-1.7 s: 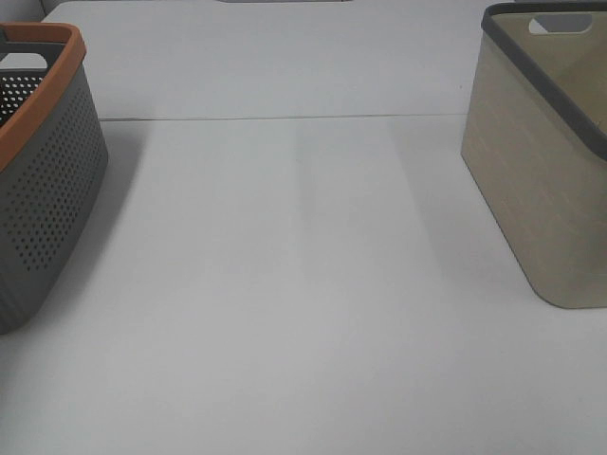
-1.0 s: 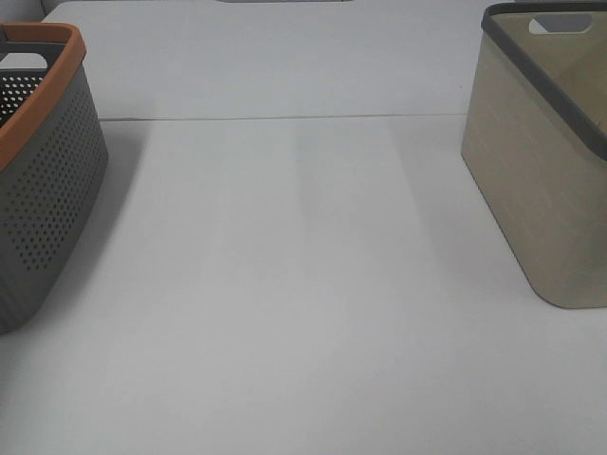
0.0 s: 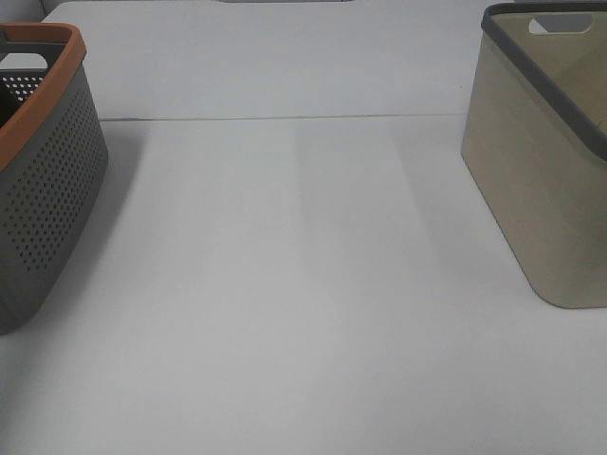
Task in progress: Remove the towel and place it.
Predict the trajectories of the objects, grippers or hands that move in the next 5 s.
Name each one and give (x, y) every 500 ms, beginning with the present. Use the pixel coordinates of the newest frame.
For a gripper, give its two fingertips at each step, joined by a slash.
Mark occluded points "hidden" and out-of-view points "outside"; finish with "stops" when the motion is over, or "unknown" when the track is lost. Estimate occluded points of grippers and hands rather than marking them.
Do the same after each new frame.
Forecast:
dark brown towel: (5, 104) (32, 44) (190, 66) (300, 89) (297, 98) (336, 104) (326, 104) (329, 108) (331, 108) (319, 104) (318, 99)
right gripper: outside outside outside outside outside (453, 76)/(454, 70) (379, 41)/(381, 36) (355, 36)/(352, 25) (353, 61)/(348, 42) (349, 81)/(346, 62) (350, 89)/(349, 73)

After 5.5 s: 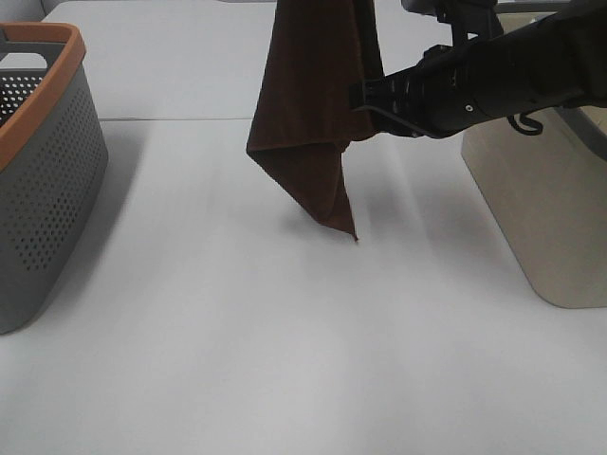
dark brown towel: (317, 95) (317, 95) (318, 95) (319, 95) (321, 97) (316, 101) (298, 128) (266, 116) (244, 76) (262, 55) (289, 70)
right gripper: (350, 98)/(351, 85) (349, 98)/(350, 87) (348, 98)/(350, 88) (347, 98)/(349, 90) (346, 110)/(349, 97) (345, 113)/(346, 105) (350, 93)/(350, 88) (381, 21)/(382, 17) outside outside outside

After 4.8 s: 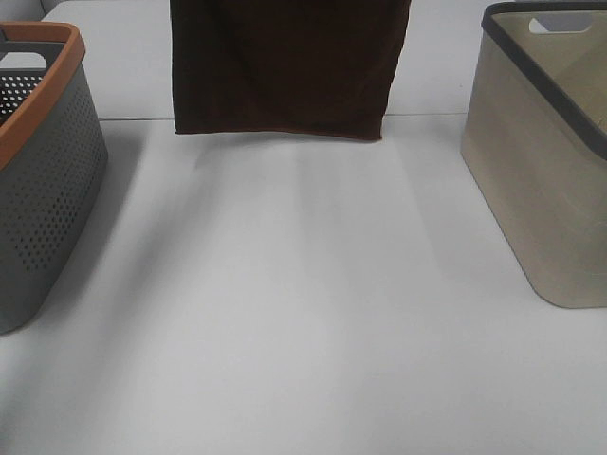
dark brown towel: (287, 52) (292, 98) (295, 143) (288, 183) (278, 206) (275, 238) (273, 261) stops
left gripper: outside outside (150, 146)/(158, 143) (139, 189)/(147, 186) (128, 239)/(142, 237) (108, 257)/(145, 261) (98, 266)/(159, 272) (117, 148)/(186, 147) outside outside outside
right gripper: outside outside (412, 129)/(417, 130) (419, 187)/(425, 188) (420, 231)/(430, 233) (412, 249)/(448, 256) (405, 259)/(463, 269) (410, 181)/(475, 193) (500, 53)/(578, 71) outside outside

